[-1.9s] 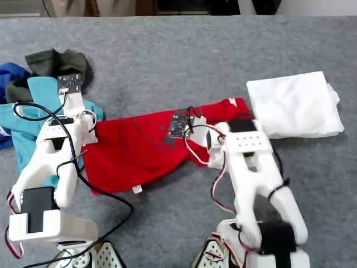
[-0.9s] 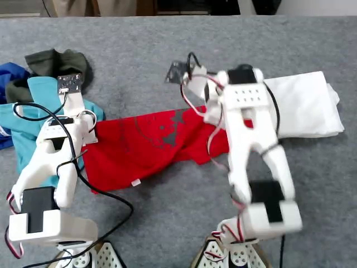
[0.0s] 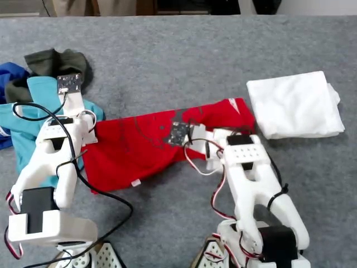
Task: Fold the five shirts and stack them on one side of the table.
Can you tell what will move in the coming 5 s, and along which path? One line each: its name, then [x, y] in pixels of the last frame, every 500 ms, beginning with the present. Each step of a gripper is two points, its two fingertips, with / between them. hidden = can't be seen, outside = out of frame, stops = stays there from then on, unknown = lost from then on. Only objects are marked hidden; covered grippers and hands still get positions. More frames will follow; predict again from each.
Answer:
right gripper: [216, 152]/[213, 165] [214, 149]/[211, 156] [212, 150]/[210, 157] [210, 152]/[209, 157] [209, 149]/[208, 154] [208, 131]/[208, 136] [200, 118]/[200, 123] [190, 94]/[189, 103] [208, 91]/[205, 104] [206, 100]/[202, 112] [202, 108]/[197, 117]

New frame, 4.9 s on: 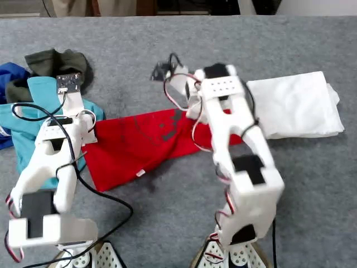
red shirt: [159, 138] [159, 138] [159, 138] [159, 138] [159, 138] [159, 138] [159, 138] [159, 138] [160, 138] [165, 137] [189, 129]
left gripper: [85, 141]/[81, 141] [83, 144]/[79, 144] [82, 149]/[78, 149] [90, 176]/[84, 176] [79, 179]/[73, 179] [88, 168]/[76, 170] [91, 159]/[76, 163] [91, 156]/[80, 162] [95, 154]/[87, 158] [104, 145]/[100, 146] [165, 135]/[160, 135]
right gripper: [200, 109]/[194, 118] [214, 106]/[209, 113] [226, 96]/[223, 101] [228, 98]/[224, 103] [231, 97]/[227, 102] [249, 86]/[245, 90] [262, 87]/[257, 92] [263, 93]/[258, 98] [274, 96]/[269, 101] [302, 93]/[296, 97] [346, 106]/[340, 108]

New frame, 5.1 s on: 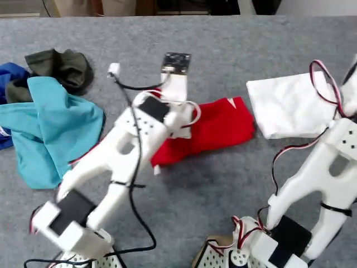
red shirt: [194, 127] [204, 122] [209, 117] [210, 122] [210, 122] [210, 122] [216, 124] stops
left gripper: [178, 135]/[173, 134] [218, 127]/[213, 126] [233, 127]/[228, 126] [226, 101]/[213, 103] [173, 101]/[162, 104] [170, 112]/[165, 113] [170, 112]/[165, 113] [173, 117]/[167, 118] [178, 129]/[173, 129] [184, 140]/[179, 141] [189, 147]/[183, 147]
right gripper: [354, 111]/[349, 112] [355, 112]/[349, 114] [355, 112]/[349, 114] [337, 100]/[331, 103] [238, 102]/[226, 113] [249, 131]/[238, 140] [257, 128]/[251, 134] [260, 122]/[256, 126] [255, 111]/[250, 115] [249, 101]/[244, 105] [245, 95]/[240, 100]

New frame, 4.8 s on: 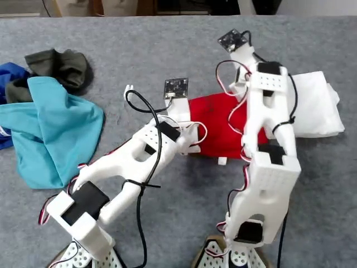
red shirt: [218, 126] [217, 125] [216, 125] [215, 125] [215, 125] [215, 125] [215, 125] [215, 125] [226, 117] [244, 105] [262, 92]
left gripper: [188, 147]/[182, 147] [190, 147]/[185, 147] [193, 146]/[187, 147] [195, 146]/[190, 146] [194, 155]/[189, 155] [188, 161]/[182, 161] [158, 156]/[150, 159] [128, 152]/[119, 156] [115, 150]/[106, 155] stops
right gripper: [245, 95]/[241, 99] [244, 96]/[239, 101] [242, 98]/[237, 102] [240, 99]/[235, 103] [242, 97]/[237, 101] [243, 98]/[238, 102] [245, 111]/[236, 115] [246, 124]/[234, 128] [254, 123]/[242, 126] [266, 112]/[257, 114] [278, 102]/[272, 102]

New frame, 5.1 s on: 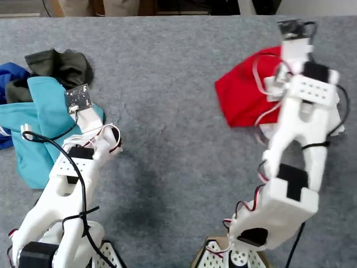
red shirt: [266, 89] [278, 96] [291, 103] [298, 107] stops
turquoise shirt: [51, 133] [51, 133] [51, 133] [51, 134] [60, 133] [103, 148] [143, 175] [141, 175] [154, 159] [168, 153] [170, 153]
left gripper: [113, 149]/[103, 154] [91, 143]/[79, 151] [70, 137]/[56, 149] [56, 137]/[45, 146] [81, 148]/[77, 150] [142, 153]/[124, 159] [137, 153]/[106, 169] [55, 163]/[36, 186] [38, 165]/[22, 189] [58, 159]/[40, 182] [69, 159]/[50, 182]
right gripper: [280, 99]/[275, 99] [303, 97]/[297, 97] [325, 95]/[320, 94] [339, 91]/[330, 90] [335, 86]/[321, 84] [310, 78]/[296, 78] [242, 88]/[231, 90] [151, 128]/[145, 132] [167, 111]/[162, 115] [212, 103]/[202, 111] [207, 100]/[198, 109]

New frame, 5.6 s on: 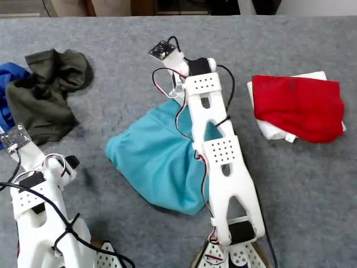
turquoise shirt: [170, 154] [170, 148] [173, 125] [178, 119] [170, 124] [151, 119] [133, 112] [128, 111] [129, 109] [130, 108] [131, 106]
left gripper: [78, 160]/[59, 185] [78, 160]/[60, 184] [113, 146]/[89, 168] [174, 157]/[143, 172] [150, 154]/[133, 161] [109, 126]/[103, 129] [110, 105]/[101, 109] [179, 106]/[156, 115] [171, 115]/[154, 120] [162, 123]/[152, 125] [156, 130]/[150, 130]
right gripper: [189, 97]/[181, 104] [187, 84]/[183, 89] [181, 47]/[177, 52] [192, 41]/[187, 46] [209, 53]/[204, 58] [212, 61]/[207, 66] [210, 68]/[205, 73] [209, 69]/[205, 73] [213, 67]/[209, 72] [217, 66]/[212, 70] [220, 65]/[215, 69]

